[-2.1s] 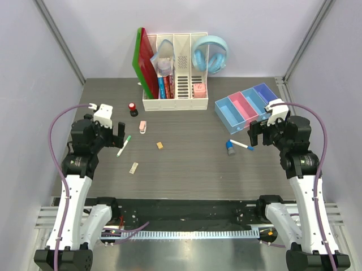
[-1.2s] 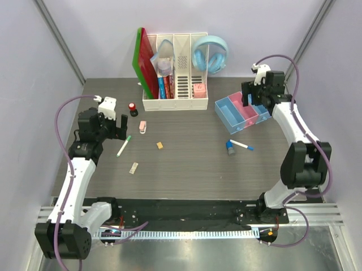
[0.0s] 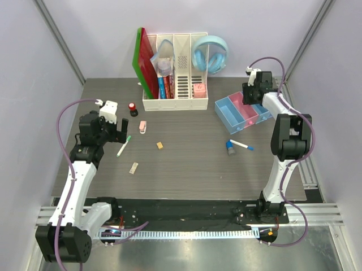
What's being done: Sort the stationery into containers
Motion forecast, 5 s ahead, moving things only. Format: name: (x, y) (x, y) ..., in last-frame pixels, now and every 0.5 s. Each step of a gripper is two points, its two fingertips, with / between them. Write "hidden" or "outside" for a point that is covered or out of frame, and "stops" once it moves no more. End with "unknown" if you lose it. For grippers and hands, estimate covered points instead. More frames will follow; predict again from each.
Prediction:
blue, pink and purple compartment tray: (247, 108) (244, 110) (238, 114) (236, 120) (226, 125) (213, 126) (203, 125) (193, 125) stops
blue and grey stamp: (230, 148) (230, 148) (230, 148) (230, 149) (228, 149) (222, 151) (219, 151) (219, 151) (222, 151) (226, 151) (229, 150)
robot's left gripper: (105, 124)/(126, 130) (105, 125)/(126, 130) (104, 126)/(125, 132) (104, 128)/(125, 135) (105, 128)/(125, 135) (105, 131)/(125, 139) (105, 133)/(125, 141) (105, 134)/(125, 142) (106, 135)/(126, 144) (121, 138)/(138, 148) (148, 139)/(160, 153)
robot's right gripper: (243, 102)/(249, 101) (245, 104)/(246, 103) (238, 110)/(239, 110) (237, 116)/(238, 116) (225, 120)/(226, 120) (211, 122)/(212, 122) (202, 120)/(202, 120) (192, 121)/(192, 121) (185, 120)/(192, 122) (206, 100)/(211, 99) (236, 119)/(244, 117)

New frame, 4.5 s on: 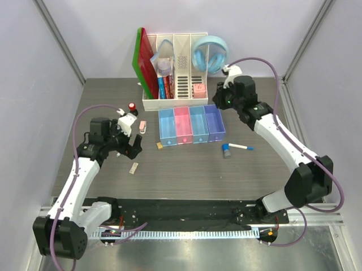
blue, pink and purple compartment tray: (192, 125) (192, 125) (192, 125) (192, 124) (192, 123) (192, 123) (192, 122) (192, 122) (192, 122) (188, 122) (183, 122)
robot's left gripper: (126, 138)/(142, 149) (147, 138)/(159, 152) (146, 128)/(160, 140) (149, 126)/(162, 139) (147, 125)/(160, 137) (155, 137)/(163, 150) (159, 143)/(163, 154) (160, 143)/(162, 149) (161, 146)/(161, 147) (159, 139)/(159, 140) (168, 129)/(169, 130)
robot's right gripper: (214, 99)/(218, 98) (236, 119)/(244, 118) (235, 120)/(244, 118) (232, 127)/(240, 125) (224, 127)/(233, 125) (225, 127)/(233, 125) (225, 127)/(234, 125) (225, 127)/(234, 125) (225, 127)/(234, 125) (224, 126)/(232, 123) (216, 126)/(224, 122)

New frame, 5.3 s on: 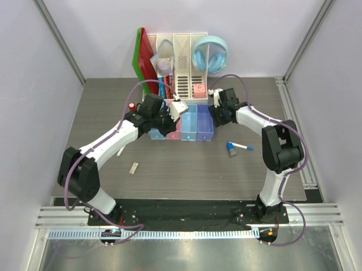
long beige eraser: (134, 168) (134, 168) (134, 168) (134, 168) (134, 168) (134, 168) (133, 168) (132, 167) (132, 166) (137, 145) (155, 124)
robot's left gripper: (175, 128)/(176, 129) (190, 121)/(191, 122) (186, 119)/(193, 127) (154, 101)/(170, 114) (132, 125)/(147, 138) (131, 142)/(144, 153) (129, 157)/(139, 164) (132, 165)/(135, 168) (134, 166)/(135, 167) (141, 143)/(141, 143) (159, 121)/(160, 121)
robot's right gripper: (215, 124)/(223, 121) (227, 118)/(237, 114) (233, 115)/(243, 112) (231, 117)/(242, 113) (230, 124)/(240, 119) (231, 135)/(242, 129) (232, 136)/(243, 130) (241, 139)/(252, 132) (249, 151)/(258, 142) (245, 156)/(251, 148) (246, 150)/(247, 148)

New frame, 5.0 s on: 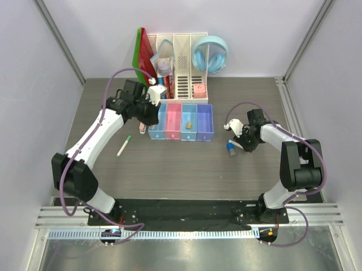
long beige eraser: (154, 124) (182, 117) (186, 117) (186, 120) (187, 123) (187, 123) (187, 123) (187, 123) hidden hidden hidden
white marker with blue cap: (240, 146) (241, 143) (244, 145) hidden hidden (235, 116) (224, 124) (211, 132) (199, 135) (193, 131) (190, 126)
robot's left gripper: (157, 121)/(158, 122) (187, 115)/(187, 116) (188, 115)/(190, 116) (185, 112)/(193, 118) (177, 110)/(185, 121) (179, 129)/(182, 140) (185, 126)/(186, 137) (187, 119)/(187, 130) (189, 123)/(189, 134) (188, 129)/(188, 140) (188, 136)/(188, 137)
robot's right gripper: (245, 150)/(247, 148) (246, 147)/(247, 146) (250, 149)/(251, 147) (251, 144)/(253, 142) (252, 131)/(253, 129) (244, 121)/(245, 119) (229, 126)/(229, 124) (220, 130)/(220, 129) (207, 138)/(206, 137) (197, 129)/(196, 128) (195, 126)/(194, 125)

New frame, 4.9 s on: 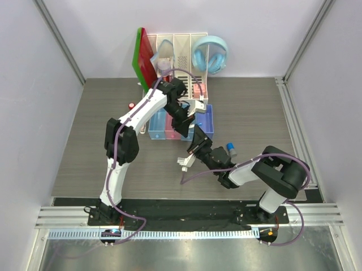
white marker with blue cap: (191, 126) (186, 124) (176, 120) (173, 110) (170, 110) (171, 117) (172, 121) stops
robot's left gripper: (188, 136)/(188, 137) (187, 135)/(187, 136) (176, 128)/(176, 129) (175, 116)/(176, 116) (169, 116)/(170, 117) (168, 117)/(175, 119) (167, 107)/(176, 110) (127, 131)/(139, 136) (119, 143)/(130, 147) (123, 145)/(125, 145) (127, 144)/(128, 144)
robot's right gripper: (195, 126)/(194, 125) (199, 126)/(194, 118) (222, 122)/(233, 113) (224, 126)/(236, 116) (226, 126)/(238, 117) (227, 127)/(239, 117) (229, 127)/(241, 118) (231, 128)/(245, 118) (234, 127)/(249, 118) (234, 127)/(250, 119) (236, 126)/(252, 118)

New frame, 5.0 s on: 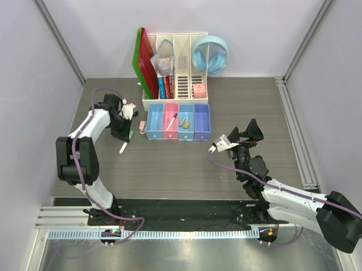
white marker with green cap: (126, 142) (146, 128) (166, 114) (169, 117) (171, 121) stops
robot's left gripper: (128, 141)/(128, 141) (150, 113)/(150, 113) (169, 111)/(169, 111) (168, 110)/(173, 110) (158, 104)/(164, 106) (129, 102)/(141, 106) (128, 101)/(139, 105) (128, 108)/(137, 111) (128, 111)/(136, 114) (123, 109)/(132, 111) (128, 98)/(137, 98)
robot's right gripper: (236, 126)/(252, 118) (239, 126)/(255, 118) (241, 125)/(257, 118) (239, 128)/(255, 119) (241, 129)/(257, 120) stops

